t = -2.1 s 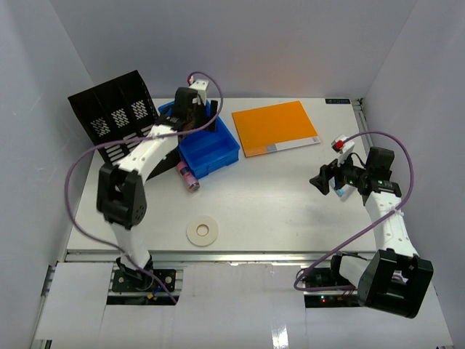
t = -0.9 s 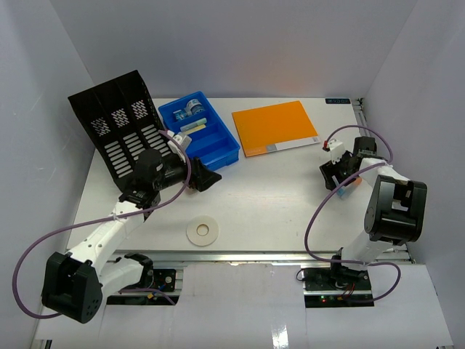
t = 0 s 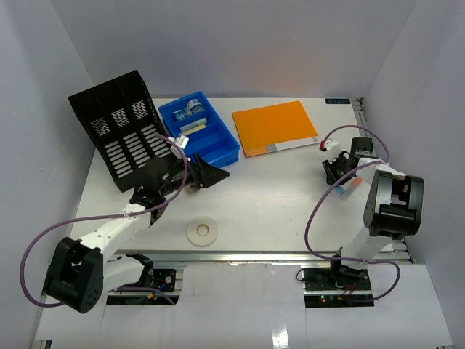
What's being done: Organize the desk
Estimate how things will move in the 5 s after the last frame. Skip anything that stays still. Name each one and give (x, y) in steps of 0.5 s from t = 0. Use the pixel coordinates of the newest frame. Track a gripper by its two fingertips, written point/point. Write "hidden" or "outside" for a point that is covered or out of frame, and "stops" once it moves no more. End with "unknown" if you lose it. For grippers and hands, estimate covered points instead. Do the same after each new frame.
blue highlighter: (333, 182) (312, 185) (294, 186) (292, 185) (292, 185) (291, 185) (254, 157) hidden hidden hidden (195, 130)
robot's left gripper: (220, 173)/(229, 173) (245, 173)/(256, 170) (267, 173)/(279, 168) (280, 174)/(289, 170) (286, 171)/(291, 168) (288, 172)/(291, 171) (257, 151)/(261, 152) (206, 101)/(209, 102) (187, 115)/(190, 117) (186, 117)/(204, 124) (198, 133)/(217, 141)
robot's right gripper: (327, 182)/(331, 179) (306, 184)/(309, 181) (287, 186)/(289, 182) (289, 182)/(291, 179) (288, 180)/(292, 177) (283, 186)/(294, 174) (288, 189)/(299, 171) (292, 187)/(304, 169) (293, 187)/(305, 170) (302, 180)/(317, 167) (336, 173)/(360, 176)

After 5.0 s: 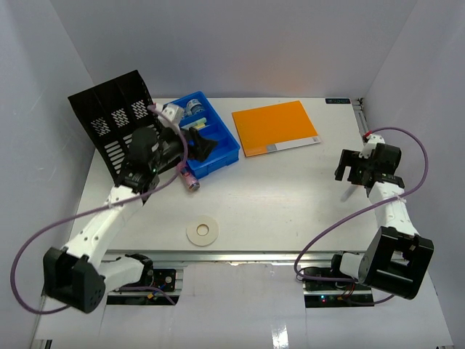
orange highlighter: (351, 190) (351, 190) (351, 190) (351, 189) (346, 183) (328, 171) (309, 164) (307, 163) (303, 162) (286, 169) hidden
robot's left gripper: (198, 134)/(217, 141) (207, 167)/(220, 175) (210, 172)/(222, 181) (226, 187)/(237, 195) (257, 187)/(271, 198) (279, 183)/(293, 193) (301, 179)/(314, 187) (305, 171)/(319, 177) (308, 174)/(312, 175) (280, 174)/(285, 177) (208, 119)/(214, 121)
robot's right gripper: (337, 173)/(360, 176) (344, 180)/(367, 188) (345, 182)/(363, 191) (350, 183)/(356, 186) (343, 179)/(348, 181) (316, 165)/(320, 167) (304, 159)/(307, 160) (303, 158)/(306, 159) (300, 158)/(309, 158) (306, 165)/(318, 156) (305, 170)/(318, 158)

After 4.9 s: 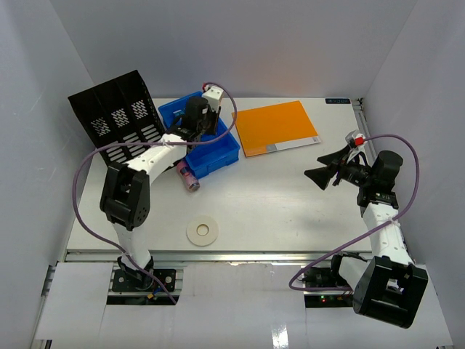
white tape roll: (202, 230) (202, 230) (202, 230) (202, 230) (202, 230) (202, 230) (202, 230) (202, 230) (203, 230) (207, 228) (225, 215)
robot's left gripper: (210, 121)/(216, 123) (193, 122)/(198, 124) (185, 117)/(192, 121) (183, 117)/(195, 123) (181, 105)/(203, 110) (177, 176)/(197, 179) (157, 190)/(177, 190) (153, 199)/(170, 197) (159, 205)/(174, 202) (173, 213)/(185, 207) (188, 216)/(199, 207)
robot's right gripper: (305, 170)/(317, 158) (305, 171)/(318, 158) (306, 171)/(318, 159) (307, 171)/(319, 158) (302, 177)/(312, 162) (248, 201)/(251, 179) (206, 219)/(213, 199) (203, 228)/(211, 207) (204, 227)/(209, 215) (213, 222)/(215, 216) (228, 204)/(231, 198)

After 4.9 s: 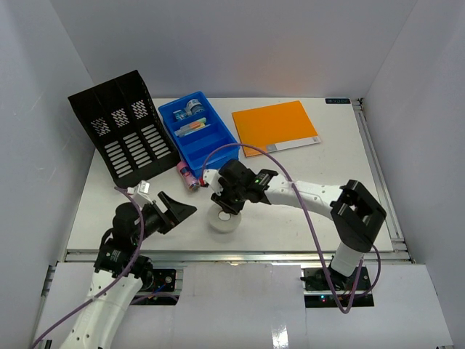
white tape roll: (225, 217) (227, 207) (226, 201) (226, 201) (216, 170) (205, 138) (203, 130) (201, 136) stops
robot's left gripper: (184, 216)/(195, 208) (197, 212)/(206, 201) (210, 210)/(218, 202) (220, 203)/(221, 201) (215, 188)/(216, 188) (202, 132)/(202, 133) (202, 128)/(202, 128) (194, 127)/(205, 134) (175, 128)/(198, 129) (179, 188)/(190, 177) (176, 187)/(187, 176)
robot's right gripper: (226, 211)/(228, 205) (230, 199)/(232, 193) (227, 196)/(230, 190) (227, 196)/(229, 191) (243, 188)/(250, 167) (282, 192)/(287, 171) (283, 193)/(287, 172) (284, 192)/(289, 172) stops

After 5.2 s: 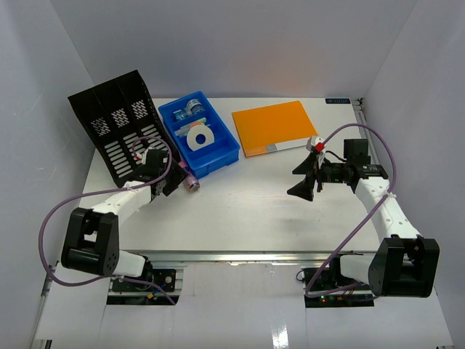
pink tube of pens: (187, 176) (187, 176) (187, 177) (185, 178) (181, 178) (180, 177) (179, 178) (181, 167) (185, 139) (199, 131) (208, 138)
robot's left gripper: (176, 186)/(188, 175) (179, 185)/(190, 176) (182, 185)/(193, 176) (180, 190)/(192, 180) (173, 191)/(186, 183) (173, 188)/(187, 181) (174, 188)/(186, 183) (171, 185)/(184, 181) (171, 161)/(185, 161) (196, 141)/(207, 146) (200, 144)/(211, 149)

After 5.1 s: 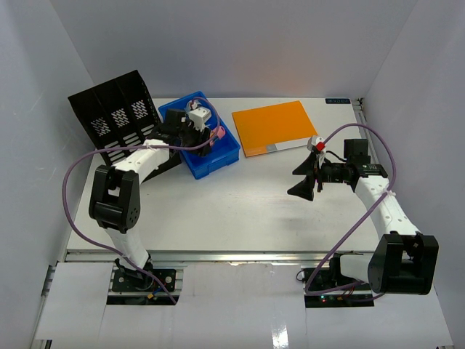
pink tube of pens: (209, 139) (215, 150) (217, 155) stops
orange folder: (275, 129) (275, 129) (275, 129) (275, 129) (275, 129) (276, 128) (280, 130) (296, 145) (297, 157) (296, 167) (295, 171)
robot's left gripper: (200, 145)/(211, 150) (197, 142)/(214, 150) (179, 154)/(199, 161) (171, 166)/(193, 174) (169, 169)/(191, 176) (173, 170)/(194, 177) (180, 168)/(199, 175) (212, 178)/(225, 178) (247, 179)/(261, 171) (260, 186)/(273, 173) (269, 179)/(272, 176)
robot's right gripper: (287, 190)/(292, 173) (290, 188)/(297, 171) (288, 187)/(290, 166) (272, 174)/(270, 153) (270, 158)/(269, 147) (270, 152)/(270, 146) (273, 153)/(273, 150) (290, 164)/(290, 163) (292, 175)/(292, 174) (292, 186)/(292, 186) (292, 191)/(292, 190)

